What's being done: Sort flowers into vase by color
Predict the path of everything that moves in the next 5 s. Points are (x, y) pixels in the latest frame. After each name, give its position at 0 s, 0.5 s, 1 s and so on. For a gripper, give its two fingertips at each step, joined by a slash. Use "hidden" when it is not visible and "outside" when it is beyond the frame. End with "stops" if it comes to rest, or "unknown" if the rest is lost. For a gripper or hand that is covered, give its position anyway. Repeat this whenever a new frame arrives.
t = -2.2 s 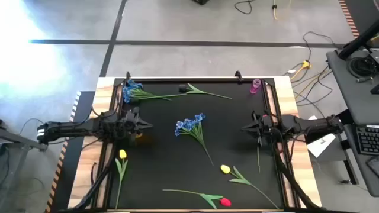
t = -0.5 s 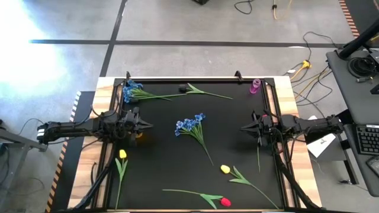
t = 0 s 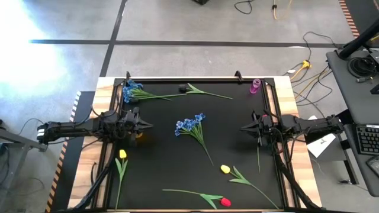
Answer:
red tulip: (261, 140) (261, 140) (261, 140) (261, 140) (261, 140) (261, 140) (261, 140) (261, 140) (259, 135) (254, 112) (262, 76)
left gripper: (153, 125)/(153, 127) (153, 125)/(153, 127) (153, 125)/(153, 127) (153, 125)/(153, 127) (153, 125)/(153, 127) (153, 124)/(153, 125) (152, 121)/(152, 122) (142, 111)/(143, 112) (133, 97)/(134, 98) (142, 92)/(143, 93) (151, 90)/(151, 91)
right gripper: (239, 129)/(239, 130) (240, 128)/(240, 129) (243, 121)/(243, 122) (239, 125)/(239, 128) (242, 127)/(243, 133) (249, 124)/(252, 129) (255, 117)/(262, 120) (257, 120)/(267, 121) (255, 118)/(262, 119) (252, 100)/(254, 100) (262, 70)/(264, 71)

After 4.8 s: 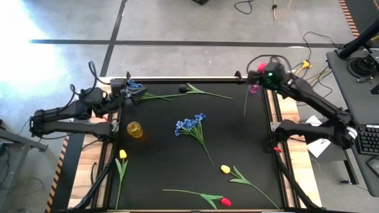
red tulip: (252, 87) (277, 59) (271, 62) (267, 66) (264, 71) (263, 73) (262, 73) (261, 76) (258, 83) (259, 89) (259, 90)
left gripper: (147, 89)/(147, 90) (158, 91)/(158, 92) (160, 95)/(160, 96) (157, 93)/(157, 94) (154, 92)/(154, 93) (153, 92)/(153, 94) (152, 93)/(152, 94) (150, 92)/(150, 93) (147, 91)/(147, 92) (145, 90)/(145, 92) (147, 88)/(147, 89)
right gripper: (252, 79)/(254, 80) (278, 57)/(280, 58) (273, 59)/(275, 60) (269, 62)/(270, 63) (266, 66)/(268, 67) (264, 67)/(267, 69) (260, 66)/(268, 70) (259, 67)/(267, 72) (257, 68)/(265, 74) (252, 67)/(258, 74) (237, 76)/(238, 84)

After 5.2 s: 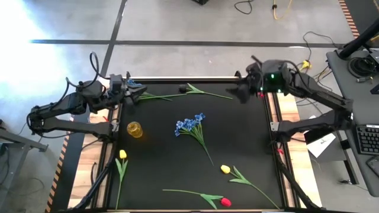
red tulip: (203, 197) (203, 197) (203, 197) (203, 197) (202, 193) (199, 175) (195, 156) (192, 132) (190, 125) (188, 114) (186, 100)
left gripper: (147, 87)/(147, 88) (147, 83)/(147, 85) (149, 87)/(149, 88) (152, 97)/(152, 98) (155, 105)/(155, 107) (155, 112)/(154, 113) (154, 118)/(153, 119) (169, 125)/(166, 129) (182, 129)/(177, 134) (184, 117)/(180, 122) (183, 103)/(181, 106)
right gripper: (229, 82)/(226, 90) (225, 135)/(223, 146) (220, 170)/(226, 178) (213, 188)/(216, 197) (210, 191)/(211, 198) (206, 170)/(207, 175) (202, 150)/(204, 152) (198, 126)/(199, 128) (197, 118)/(199, 120) (203, 110)/(205, 113) (210, 101)/(212, 106)

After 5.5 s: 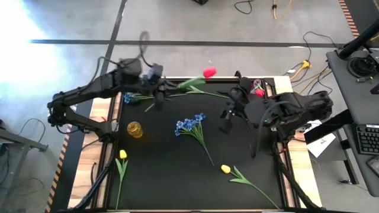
red tulip: (184, 86) (186, 86) (189, 85) (191, 85) (237, 62) (266, 53) (266, 63) (266, 67) (264, 67) (261, 71) (260, 78)
left gripper: (182, 88)/(182, 90) (186, 88)/(186, 90) (190, 89)/(190, 90) (194, 89)/(194, 91) (177, 85)/(177, 91) (169, 84)/(168, 93) (171, 86)/(170, 95) (168, 86)/(167, 95) (167, 87)/(166, 95) (163, 86)/(162, 94) (159, 85)/(158, 93)
right gripper: (217, 92)/(219, 99) (209, 88)/(211, 94) (202, 85)/(203, 89) (195, 81)/(195, 83) (240, 59)/(241, 60) (268, 49)/(270, 51) (270, 58)/(272, 60) (270, 63)/(272, 64) (267, 62)/(269, 63) (262, 66)/(266, 67) (260, 70)/(264, 73)

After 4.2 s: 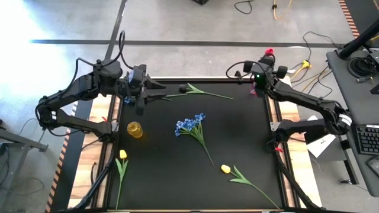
red tulip: (262, 67) (261, 73) (259, 81) (258, 88) hidden hidden (256, 88) (256, 88) (256, 88) (256, 88) hidden
yellow tulip: (245, 183) (245, 183) (245, 183) (245, 183) (245, 183) (245, 183) (245, 183) (245, 183) (241, 180) (231, 152) (228, 87)
left gripper: (166, 87)/(166, 95) (160, 85)/(159, 93) (158, 86)/(158, 94) (156, 87)/(156, 95) (165, 92)/(164, 100) (168, 95)/(167, 103) (170, 98)/(168, 106) (168, 103)/(165, 110) (166, 106)/(163, 113) (163, 106)/(160, 114) (160, 105)/(157, 113)
right gripper: (264, 63)/(266, 64) (261, 68)/(265, 70) (258, 71)/(263, 75) (256, 74)/(261, 80) (241, 78)/(240, 86) (232, 123)/(235, 130) (226, 168)/(235, 172) (230, 172)/(235, 172) (229, 171)/(231, 169) (224, 141)/(226, 140) (230, 78)/(233, 78)

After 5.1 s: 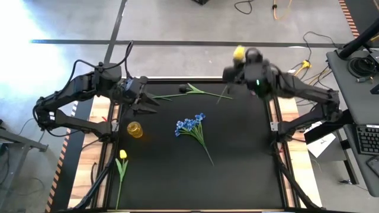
yellow tulip: (230, 72) (255, 49) (262, 50) (261, 55) (261, 60) (259, 63) (257, 69) (253, 76) hidden hidden hidden
left gripper: (160, 105)/(158, 112) (161, 103)/(159, 111) (159, 104)/(156, 112) (159, 100)/(156, 107) (159, 95)/(156, 103) (150, 93)/(148, 102) (141, 92)/(139, 100) (137, 91)/(137, 100) (133, 107)/(130, 114) (129, 123)/(123, 128) (133, 140)/(125, 144)
right gripper: (233, 64)/(236, 65) (257, 38)/(259, 39) (262, 43)/(265, 43) (261, 48)/(263, 49) (259, 54)/(262, 54) (257, 56)/(262, 57) (251, 59)/(261, 60) (244, 59)/(252, 63) (228, 65)/(234, 71) (212, 71)/(216, 78) (204, 83)/(200, 94)

